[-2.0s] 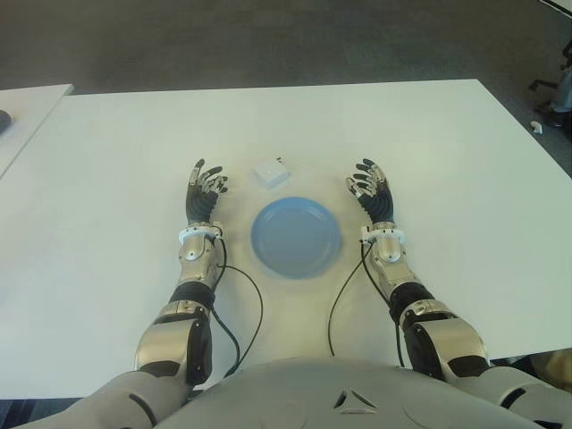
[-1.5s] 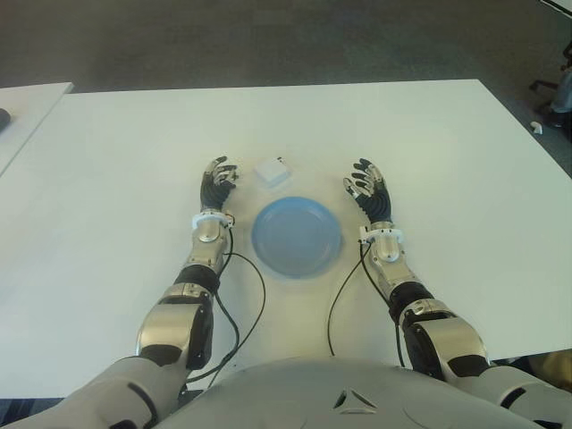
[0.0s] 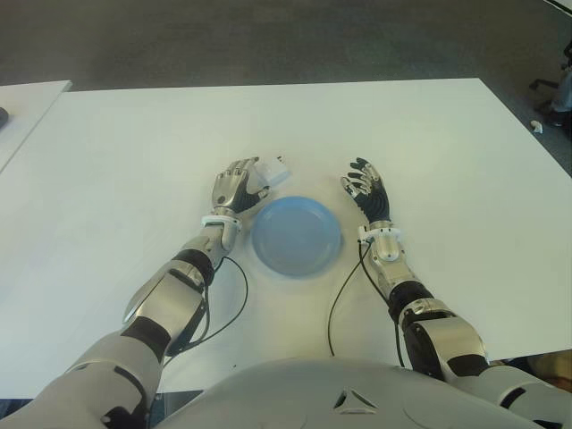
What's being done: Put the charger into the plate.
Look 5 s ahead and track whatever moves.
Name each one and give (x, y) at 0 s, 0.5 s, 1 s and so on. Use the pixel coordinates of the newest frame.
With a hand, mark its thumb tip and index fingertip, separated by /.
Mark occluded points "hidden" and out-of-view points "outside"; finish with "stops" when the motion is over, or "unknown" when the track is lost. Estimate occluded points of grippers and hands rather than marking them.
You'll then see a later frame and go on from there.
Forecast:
left robot hand: (268, 187)/(258, 158) (269, 190)/(258, 156) (271, 194)/(258, 153) (277, 190)/(264, 151) (283, 186)/(269, 150) (294, 177)/(279, 144) (301, 178)/(285, 149) (303, 180)/(287, 151) (301, 179)/(285, 150) (299, 178)/(282, 150) (295, 179)/(280, 150)

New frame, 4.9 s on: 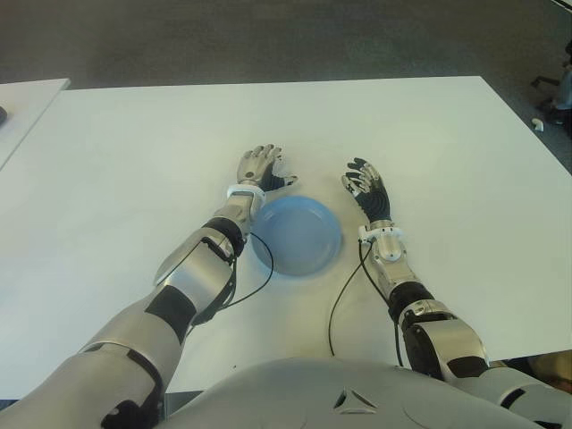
left robot hand: (297, 178)/(281, 149) (289, 181)/(274, 151) (280, 181)/(265, 150) (280, 181)/(263, 151) (279, 184)/(262, 153) stops

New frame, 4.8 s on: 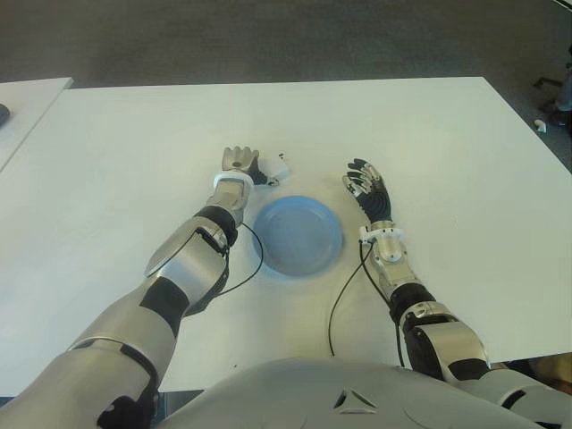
white charger: (274, 169) (275, 170) (276, 169) (280, 165) (283, 164) (284, 166) (282, 170) (280, 175) (279, 180) (279, 183) (280, 185)
left robot hand: (278, 182)/(258, 154) (280, 182)/(258, 155) (281, 182)/(258, 156) (283, 177)/(259, 154) (291, 170)/(267, 148) (292, 174)/(271, 149) (290, 180)/(270, 153) (287, 187)/(268, 156) (285, 193)/(267, 159) (285, 198)/(268, 162) (286, 200)/(271, 164)

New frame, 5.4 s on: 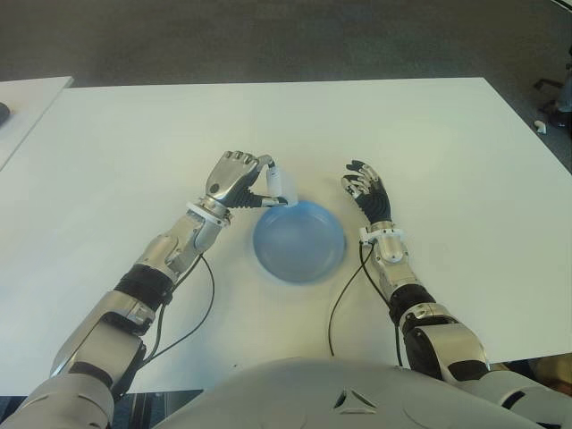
white charger: (282, 186) (283, 194) (287, 206) (286, 209) (285, 213) (288, 220) (290, 224) stops
left robot hand: (287, 202)/(273, 165) (289, 210)/(274, 173) (290, 220)/(282, 182) (288, 227)/(286, 184) (285, 235)/(290, 186) (285, 236)/(290, 186) (285, 234)/(289, 183) (276, 203)/(268, 154) (260, 179)/(241, 141) (243, 177)/(221, 154) (232, 175)/(210, 157)

